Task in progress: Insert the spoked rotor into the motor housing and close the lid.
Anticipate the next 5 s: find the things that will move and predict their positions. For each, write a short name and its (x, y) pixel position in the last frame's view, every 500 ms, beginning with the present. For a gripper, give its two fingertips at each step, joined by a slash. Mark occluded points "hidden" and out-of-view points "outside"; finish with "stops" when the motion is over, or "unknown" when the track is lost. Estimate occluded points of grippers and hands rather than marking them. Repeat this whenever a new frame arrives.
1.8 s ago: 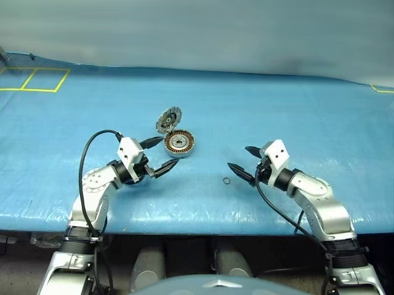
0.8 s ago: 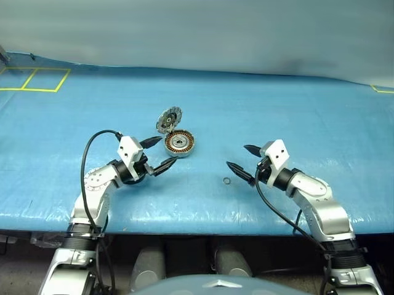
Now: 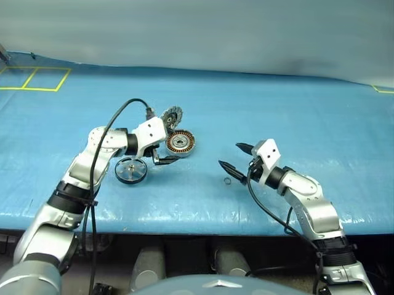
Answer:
motor housing with copper coils: (179, 143) (179, 143) (179, 143) (179, 143) (179, 143) (179, 143) (178, 144) (177, 145) (178, 146) (185, 149) (193, 155)
round grey motor lid: (169, 120) (169, 120) (169, 120) (171, 120) (172, 120) (172, 120) (172, 120) (171, 120) (173, 120) (181, 122) (190, 127)
left gripper: (174, 136)/(182, 157) (184, 134)/(177, 148) (188, 137)/(172, 150) (188, 138)/(169, 153) (188, 138)/(168, 153) (188, 139)/(167, 153) (185, 142)/(169, 155) (182, 144)/(170, 156) (182, 145)/(172, 157) (189, 147)/(176, 158) (196, 151)/(182, 162)
right gripper: (235, 144)/(218, 160) (240, 147)/(225, 165) (242, 149)/(227, 168) (242, 149)/(227, 168) (242, 148)/(227, 167) (242, 147)/(226, 166) (242, 146)/(226, 164) (242, 145)/(225, 163) (243, 145)/(226, 162) (247, 147)/(229, 164) (250, 150)/(231, 165)

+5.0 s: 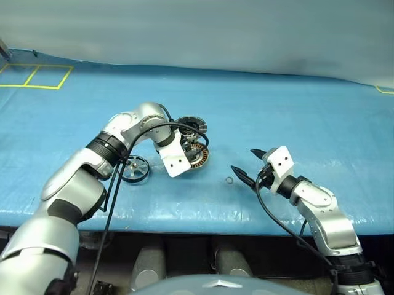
motor housing with copper coils: (193, 155) (195, 162) (196, 168) stops
round grey motor lid: (190, 127) (194, 135) (198, 142) stops
small metal ring: (229, 180) (229, 180) (229, 180) (229, 180) (228, 180) (228, 179) (228, 179) (229, 178) (229, 177) (215, 171) (200, 166)
left gripper: (196, 151)/(182, 162) (198, 154)/(181, 168) (200, 157)/(180, 174) (202, 149)/(185, 178) (197, 147)/(195, 179) (191, 150)/(196, 178) (189, 153)/(194, 180) (189, 157)/(194, 184) (189, 159)/(193, 186) stops
right gripper: (250, 150)/(231, 165) (251, 150)/(232, 165) (253, 150)/(233, 165) (252, 151)/(232, 165) (250, 153)/(230, 167) (245, 159)/(226, 173) (239, 166)/(221, 179) (234, 172)/(223, 180) (232, 175)/(226, 179) (217, 169)/(212, 174) (203, 163)/(198, 169)

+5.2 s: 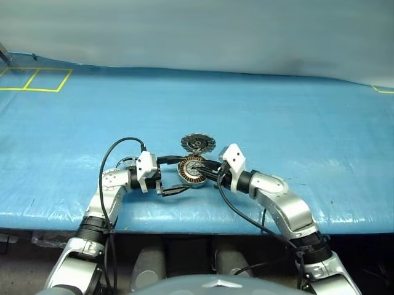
left gripper: (186, 159)/(191, 187) (186, 158)/(191, 186) (186, 157)/(191, 184) (185, 157)/(191, 184) (185, 157)/(191, 184) (184, 157)/(191, 184) (183, 157)/(190, 184) (183, 156)/(188, 183) (183, 156)/(188, 183) (177, 151)/(184, 177) (171, 146)/(180, 171)
right gripper: (200, 162)/(195, 168) (196, 163)/(193, 170) (196, 164)/(193, 170) (198, 162)/(190, 174) (194, 162)/(188, 170) (190, 162)/(187, 165) (190, 163)/(187, 166) (191, 163)/(188, 167) (189, 167)/(187, 170) (191, 167)/(188, 170) (192, 167)/(190, 170)

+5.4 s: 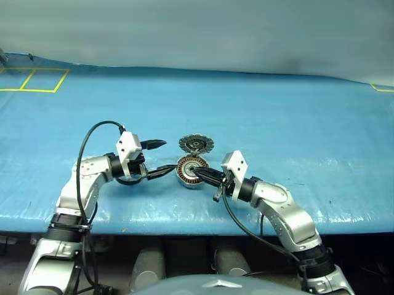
spoked rotor: (129, 171) (129, 171) (129, 171) (129, 171) (131, 170) (131, 168) (131, 168) (132, 168) (134, 169) (137, 170) (141, 170)
left gripper: (167, 143)/(177, 166) (154, 150)/(155, 171) (145, 157)/(132, 176) (142, 156)/(126, 172) (140, 159)/(123, 177) (139, 160)/(123, 177) (140, 160)/(126, 175) (141, 160)/(128, 175) (143, 162)/(131, 176) (144, 163)/(134, 176) (148, 158)/(139, 173)
right gripper: (193, 167)/(191, 170) (198, 168)/(193, 176) (201, 172)/(198, 181) (205, 174)/(202, 183) (205, 174)/(202, 183) (204, 174)/(202, 182) (204, 173)/(202, 182) (206, 173)/(203, 182) (208, 172)/(205, 180) (210, 170)/(206, 179) (214, 168)/(209, 176)

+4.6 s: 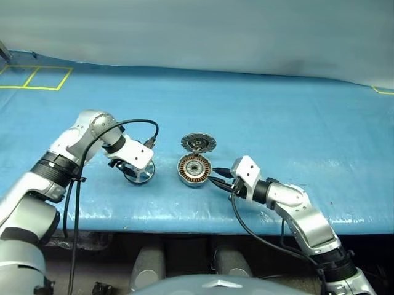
spoked rotor: (139, 170) (141, 170) (144, 170) (145, 170) (145, 170) (144, 170) (143, 171) (143, 172) (143, 170) (143, 170) (149, 163)
left gripper: (146, 163)/(137, 176) (149, 156)/(140, 172) (152, 149)/(143, 167) (153, 150)/(143, 168) (153, 153)/(138, 170) (153, 158)/(135, 174) (152, 160)/(136, 176) (152, 163)/(137, 178) (150, 163)/(138, 175) (150, 163)/(138, 175) (155, 156)/(144, 168)

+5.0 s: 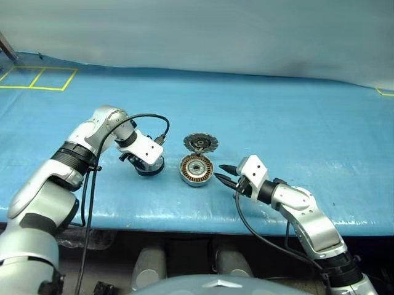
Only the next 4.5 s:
spoked rotor: (149, 163) (159, 162) (171, 162) (178, 159) (186, 157) (190, 158) (191, 161) (195, 168) stops
left gripper: (155, 156)/(144, 168) (163, 155)/(153, 168) (174, 154)/(165, 168) (180, 151)/(172, 166) (187, 148)/(178, 163) (190, 150)/(182, 165) (191, 151)/(183, 167) (195, 149)/(187, 168) (192, 149)/(185, 168) (186, 148)/(187, 168)
right gripper: (218, 166)/(213, 173) (222, 165)/(216, 172) (224, 165)/(219, 171) (222, 169)/(216, 175) (220, 174)/(214, 180) (219, 174)/(214, 180) (220, 173)/(214, 179) (220, 173)/(214, 179) (222, 173)/(215, 178) (222, 167)/(217, 172)

